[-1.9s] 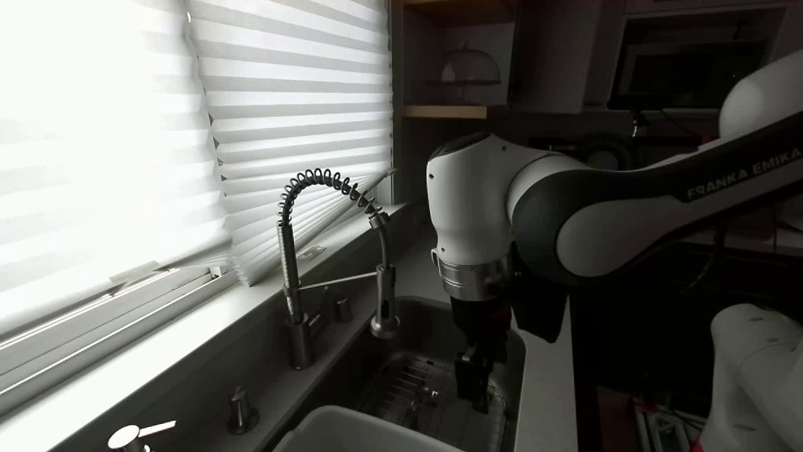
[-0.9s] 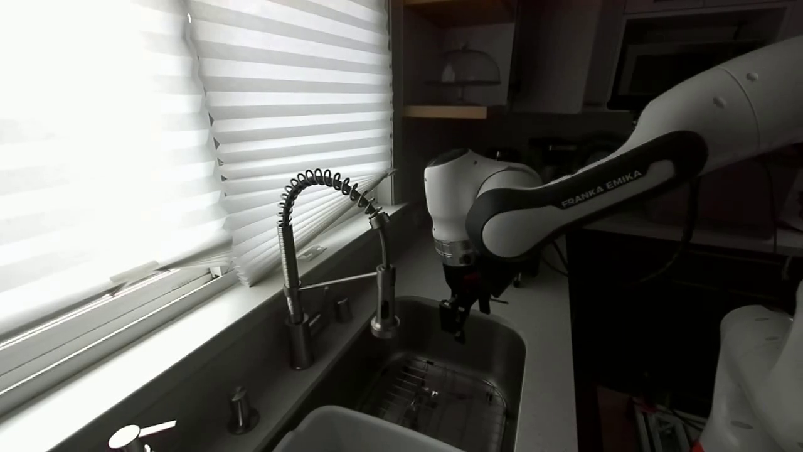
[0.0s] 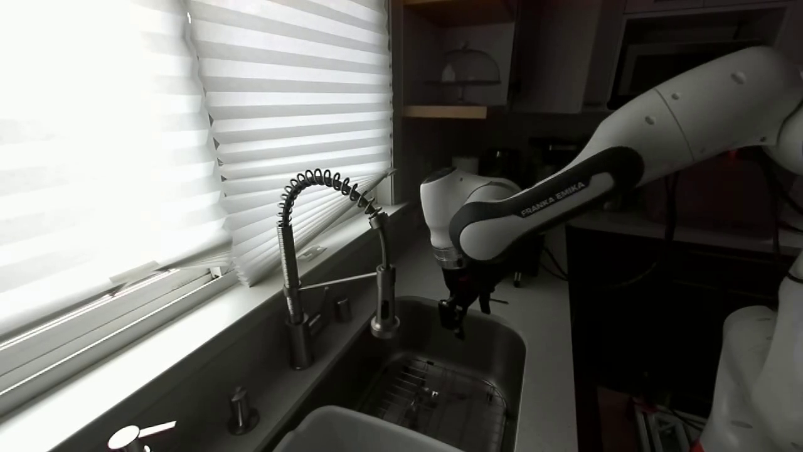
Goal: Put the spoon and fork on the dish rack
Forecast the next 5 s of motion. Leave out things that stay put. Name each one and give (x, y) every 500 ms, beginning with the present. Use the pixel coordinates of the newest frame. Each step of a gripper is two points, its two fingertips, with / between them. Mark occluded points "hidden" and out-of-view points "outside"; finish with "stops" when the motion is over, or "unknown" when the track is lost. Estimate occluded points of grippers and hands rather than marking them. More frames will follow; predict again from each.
gripper: (485, 313)/(462, 336) (477, 331)/(454, 353) (455, 356)/(430, 378) (453, 355)/(428, 376) (449, 361)/(422, 378) (440, 372)/(413, 388) (432, 381)/(414, 391) (427, 388)/(417, 393) (424, 387)/(413, 393) (422, 391)/(421, 392) (424, 386)/(423, 387)

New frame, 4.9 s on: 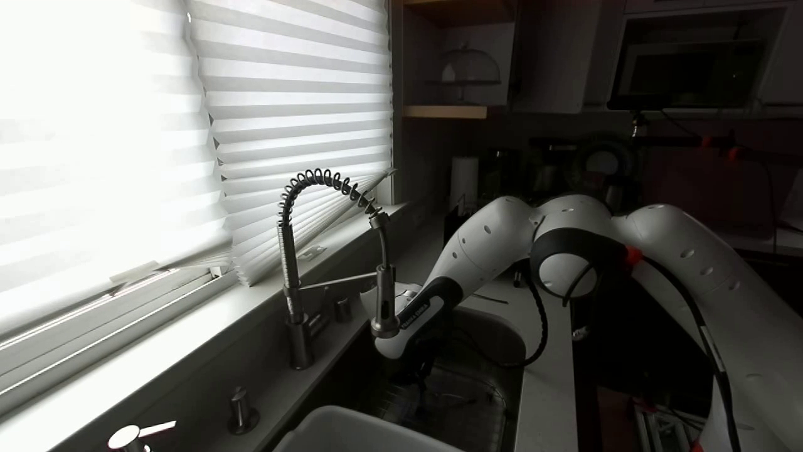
metal spoon: (424, 401) (421, 376) (416, 356) (414, 331) (416, 305) (421, 290) (422, 276) (433, 232) (445, 195) (452, 195) (459, 196)
gripper: (424, 388)/(423, 389) (417, 367)/(416, 367) (414, 352)/(413, 352) (413, 333)/(412, 334) (412, 298)/(411, 298) (421, 288)/(420, 288) (416, 268)/(415, 268) (431, 210)/(430, 209) (454, 168)/(454, 167) (475, 163)/(474, 163) (470, 177)/(470, 176)

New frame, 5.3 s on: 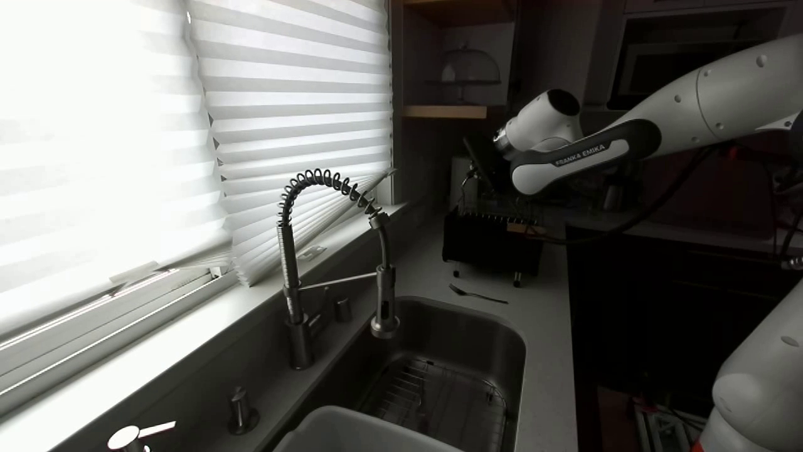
metal spoon: (464, 196) (463, 216) (452, 226) stops
gripper: (469, 177)/(469, 176) (477, 181)/(474, 175) (477, 190)/(465, 170) (467, 225)/(445, 204) (470, 256)/(442, 244) (470, 266)/(441, 260) (472, 277)/(444, 280) (474, 278)/(447, 282) (471, 285)/(448, 292) (474, 285)/(454, 295) (475, 290)/(456, 301)

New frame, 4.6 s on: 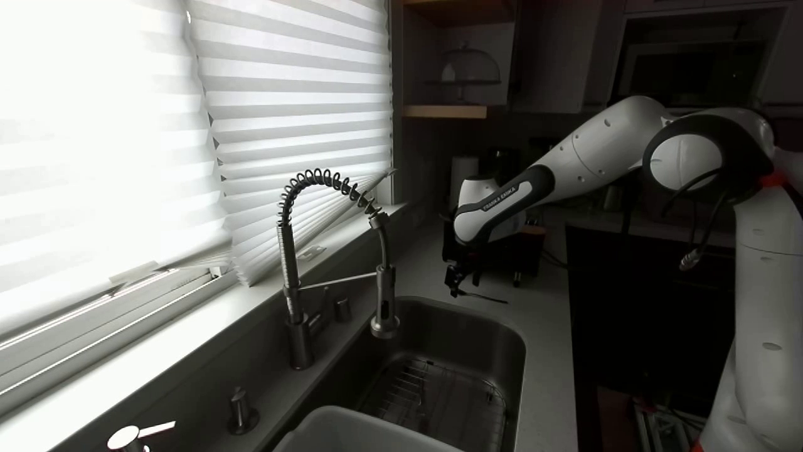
metal fork: (476, 295) (476, 295) (476, 295) (474, 296) (473, 296) (472, 297) (470, 299) (469, 288) (472, 256) (475, 220) (478, 206)
gripper: (474, 286)/(455, 297) (475, 290)/(456, 302) (475, 291)/(457, 302) (472, 294)/(457, 302) (472, 294)/(456, 302) (468, 297)/(461, 301) (466, 298)/(465, 299) (461, 296)/(460, 296) (468, 257)/(466, 257) (472, 214)/(470, 214) (482, 196)/(480, 196)

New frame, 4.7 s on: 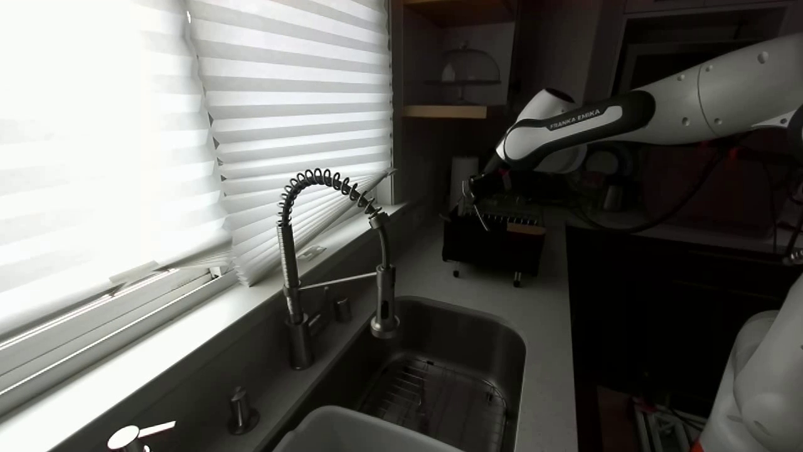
metal fork: (476, 207) (479, 205) (483, 204) (487, 202) (490, 203) (489, 205) (486, 211) (480, 218) (476, 225) stops
gripper: (473, 204)/(471, 204) (489, 194)/(487, 194) (494, 193)/(492, 193) (488, 197)/(486, 197) (492, 197)/(490, 197) (493, 197)/(491, 197) (487, 204)/(485, 204) (484, 211)/(478, 211) (489, 212)/(468, 208) (492, 206)/(466, 198) (506, 195)/(480, 188)

